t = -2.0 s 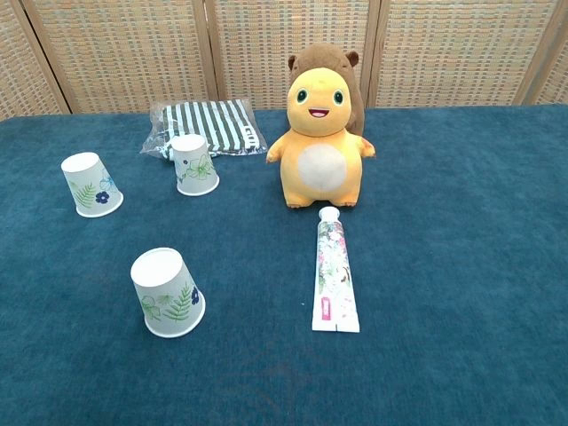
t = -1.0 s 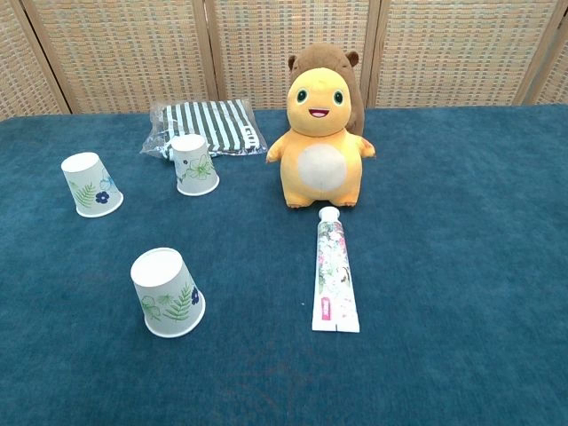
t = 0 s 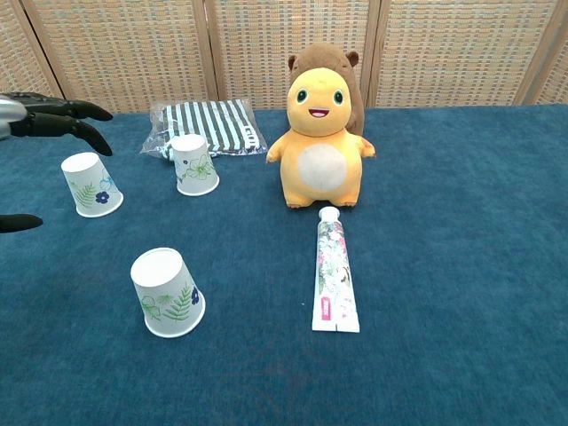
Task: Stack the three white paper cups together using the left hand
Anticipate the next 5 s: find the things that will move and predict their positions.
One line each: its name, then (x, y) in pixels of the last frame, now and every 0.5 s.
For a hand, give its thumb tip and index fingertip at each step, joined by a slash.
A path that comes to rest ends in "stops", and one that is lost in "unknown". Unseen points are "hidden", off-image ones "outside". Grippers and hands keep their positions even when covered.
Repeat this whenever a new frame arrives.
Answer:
white paper cup with fern and green flower print: (168, 293) (168, 293) (168, 293) (168, 293) (160, 253) (154, 134) (174, 111) (187, 111) (185, 120) (186, 135) (195, 157)
five-fingered robot hand: (42, 221)/(110, 154) (111, 257)/(177, 200) (126, 278)/(190, 225) (138, 291)/(186, 253) (130, 253)/(169, 219) (126, 133)/(157, 99) (153, 109)/(176, 76) (171, 108)/(189, 78) (170, 117)/(187, 88) (170, 121)/(191, 84) (169, 120)/(201, 64)

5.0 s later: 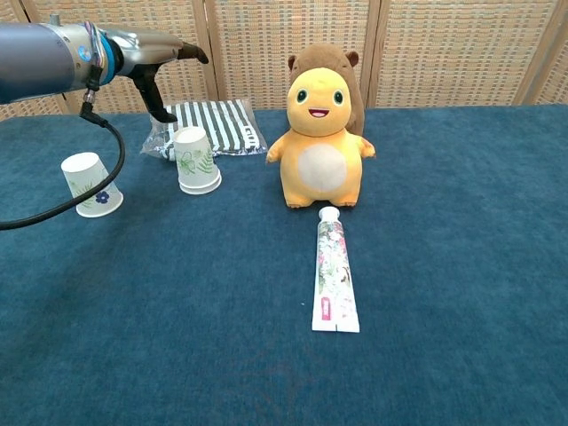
white paper cup with fern and blue flower print: (91, 185) (91, 185) (91, 185) (91, 185) (91, 185) (91, 186) (96, 168) (118, 108) (151, 93) (167, 106) (185, 136)
five-fingered robot hand: (176, 120)/(208, 62) (71, 130)/(110, 85) (15, 145)/(53, 106) (34, 163)/(64, 129) (59, 172)/(86, 142) (67, 179)/(87, 152) (72, 163)/(88, 136) (92, 103)/(106, 71) (127, 88)/(138, 57) (146, 100)/(157, 71) (158, 113)/(177, 69)

